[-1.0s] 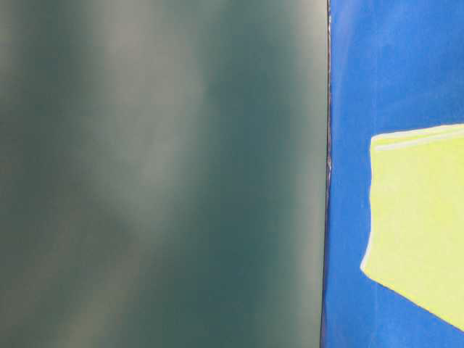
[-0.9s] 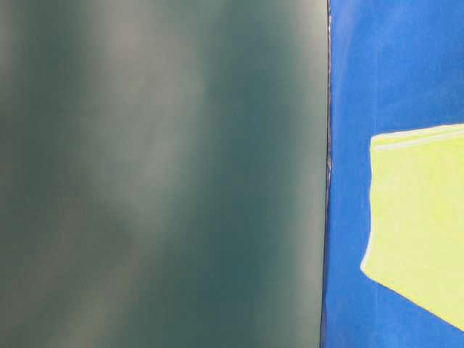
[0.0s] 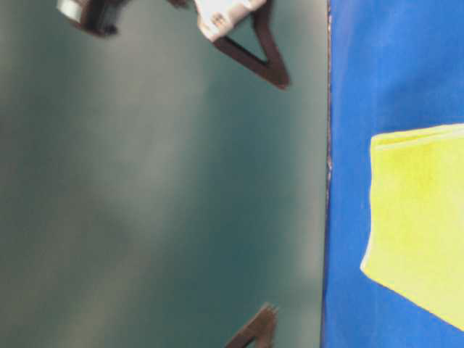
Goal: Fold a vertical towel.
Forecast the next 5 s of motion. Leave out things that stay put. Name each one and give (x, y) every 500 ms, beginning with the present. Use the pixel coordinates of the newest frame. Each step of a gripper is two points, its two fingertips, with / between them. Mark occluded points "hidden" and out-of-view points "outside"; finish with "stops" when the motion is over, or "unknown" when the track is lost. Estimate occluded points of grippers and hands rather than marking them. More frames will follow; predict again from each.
yellow towel: (422, 216) (422, 216) (422, 216) (421, 215) (417, 214) (408, 209) (395, 205) (381, 202) (423, 198) (434, 186) (434, 192)
left gripper: (268, 305)/(276, 310) (345, 260)/(353, 264) (380, 249)/(388, 254) (376, 249)/(382, 254) (365, 246)/(371, 250) (349, 239)/(355, 243) (323, 244)/(329, 248) (297, 252)/(304, 256) (395, 271)/(405, 278) (457, 265)/(463, 271) (446, 279)/(458, 291)
right gripper: (283, 88)/(289, 84) (343, 131)/(349, 127) (379, 152)/(386, 147) (376, 154)/(382, 150) (371, 151)/(377, 147) (356, 146)/(362, 142) (329, 135)/(336, 130) (302, 123)/(309, 118) (381, 104)/(388, 99) (438, 104)/(446, 96) (434, 99)/(457, 90)

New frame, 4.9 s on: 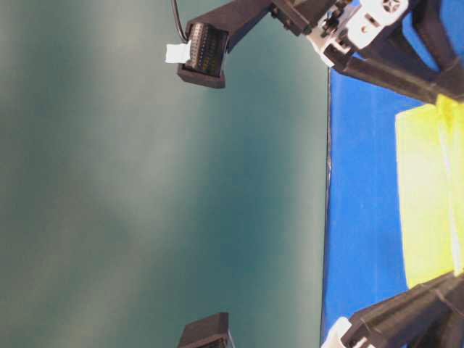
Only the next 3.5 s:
left gripper: (457, 272)/(463, 279) (418, 295)/(447, 320) outside outside outside outside outside outside
right gripper: (442, 103)/(463, 96) (416, 91)/(445, 76) outside outside outside outside outside outside

